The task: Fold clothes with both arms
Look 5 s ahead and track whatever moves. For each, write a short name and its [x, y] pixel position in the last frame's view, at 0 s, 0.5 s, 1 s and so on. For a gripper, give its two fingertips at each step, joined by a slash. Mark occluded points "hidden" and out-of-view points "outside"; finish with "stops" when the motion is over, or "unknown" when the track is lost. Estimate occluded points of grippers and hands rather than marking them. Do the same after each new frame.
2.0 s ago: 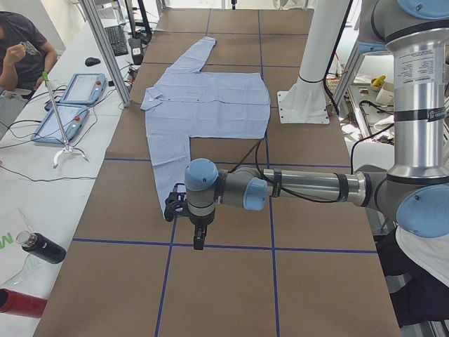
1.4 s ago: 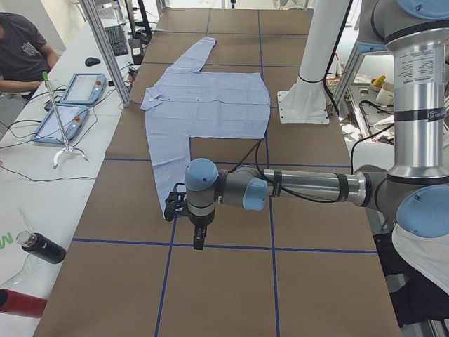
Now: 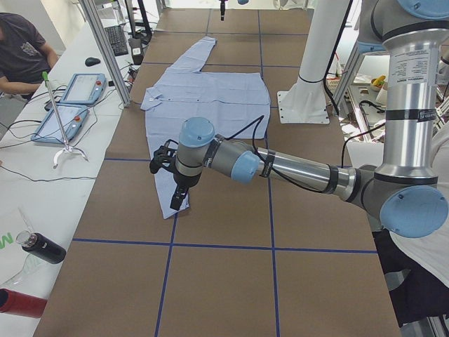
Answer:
robot's left gripper: [177, 208]/[187, 187] [175, 206]/[186, 185] [175, 204]/[186, 183] [174, 202]/[185, 181] [174, 201]/[185, 180] [174, 200]/[185, 179] [174, 199]/[185, 178] [174, 197]/[185, 176] stops
robot's right gripper: [223, 21]/[223, 17] [218, 32]/[219, 27] [217, 38]/[218, 32] [215, 40]/[216, 34] [216, 42]/[217, 36] stops

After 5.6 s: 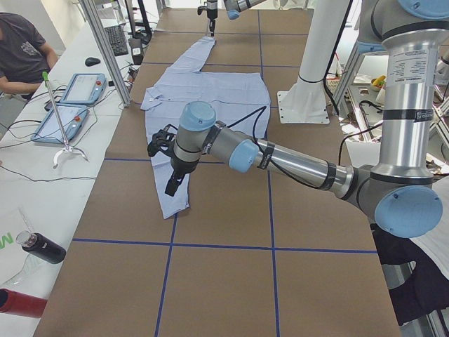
robot's left gripper: [171, 194]/[183, 174] [171, 194]/[183, 174] [171, 194]/[183, 174] [172, 193]/[183, 173] [172, 193]/[183, 173] [171, 192]/[183, 172] [171, 192]/[183, 172] [172, 195]/[184, 175] [173, 199]/[184, 179] [174, 202]/[185, 181] [174, 203]/[185, 182]
robot's right gripper: [213, 37]/[213, 37] [213, 38]/[214, 37] [213, 40]/[214, 36] [214, 41]/[215, 37] [214, 41]/[215, 39] [214, 40]/[214, 40] [208, 35]/[208, 35] [195, 32]/[195, 32] [192, 55]/[192, 55] [191, 77]/[191, 77] [185, 86]/[185, 86]

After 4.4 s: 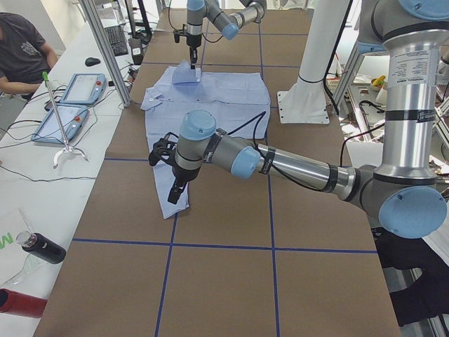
robot's left gripper: [174, 201]/[185, 181] [174, 203]/[185, 182] [174, 205]/[185, 184] [174, 206]/[184, 185] [173, 207]/[184, 185] [173, 207]/[184, 186] [173, 208]/[183, 187] [174, 203]/[181, 181] [180, 201]/[182, 180] [173, 211]/[173, 191] [173, 215]/[174, 198]
robot's right gripper: [193, 71]/[193, 71] [186, 86]/[186, 86] [182, 87]/[182, 87] [183, 94]/[183, 94] [186, 101]/[186, 101] [190, 109]/[189, 107] [192, 113]/[189, 104] [192, 99]/[189, 88] [194, 70]/[193, 60] [199, 43]/[196, 34] [201, 37]/[198, 29]

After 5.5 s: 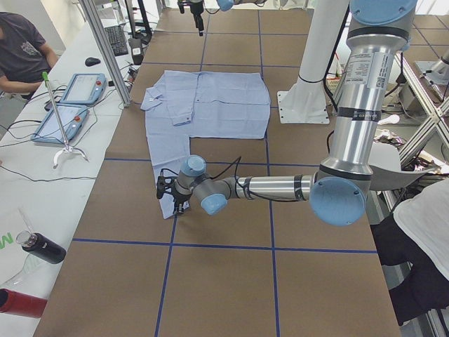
light blue shirt: [199, 118] [199, 118] [199, 118] [199, 118] [199, 118] [199, 118] [199, 118] [199, 117] [201, 114] [203, 111] [205, 108]
robot's left gripper: [175, 213]/[176, 202] [176, 215]/[177, 205] [177, 217]/[178, 208] [177, 216]/[177, 208] [177, 215]/[177, 208] [178, 213]/[178, 209] [178, 209]/[178, 209] [177, 196]/[177, 196] [173, 158]/[173, 158] [178, 114]/[178, 114] [178, 90]/[178, 90]
robot's right gripper: [202, 37]/[199, 29] [202, 37]/[199, 29] [202, 38]/[199, 30] [202, 38]/[199, 31] [202, 38]/[199, 31] [202, 38]/[199, 30] [202, 38]/[199, 30] [201, 33]/[198, 26] [205, 27]/[203, 20] [207, 24]/[206, 17] [208, 25]/[207, 17]

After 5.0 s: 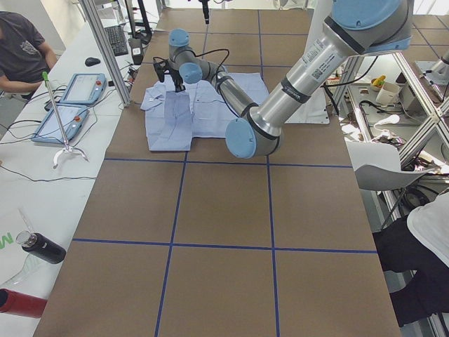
robot's left gripper: [178, 88]/[178, 88] [177, 73]/[177, 73] [182, 67]/[182, 67] [185, 68]/[185, 68] [195, 73]/[195, 73] [203, 74]/[203, 74] [207, 71]/[206, 66] [209, 77]/[205, 62] [205, 90]/[200, 74] [208, 96]/[205, 79] [211, 96]/[208, 80]
robot's right gripper: [208, 25]/[207, 17] [208, 24]/[207, 17] [208, 24]/[207, 17] [208, 25]/[207, 18] [208, 26]/[207, 18] [208, 25]/[207, 17] [208, 25]/[207, 18] [209, 25]/[208, 18] [215, 30]/[215, 25] [227, 50]/[228, 44] [245, 60]/[245, 55]

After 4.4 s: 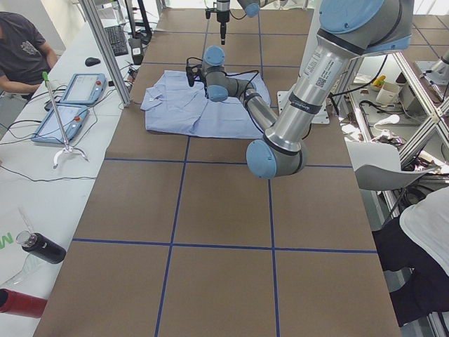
robot's left gripper: [206, 96]/[203, 79] [210, 96]/[208, 79] [212, 98]/[210, 81] [213, 99]/[211, 83] stops
robot's right gripper: [223, 45]/[224, 39] [240, 58]/[240, 53] [255, 69]/[254, 63] [260, 75]/[260, 68] [259, 77]/[260, 70] [260, 77]/[261, 69] [261, 78]/[261, 70] [261, 78]/[261, 71] stops

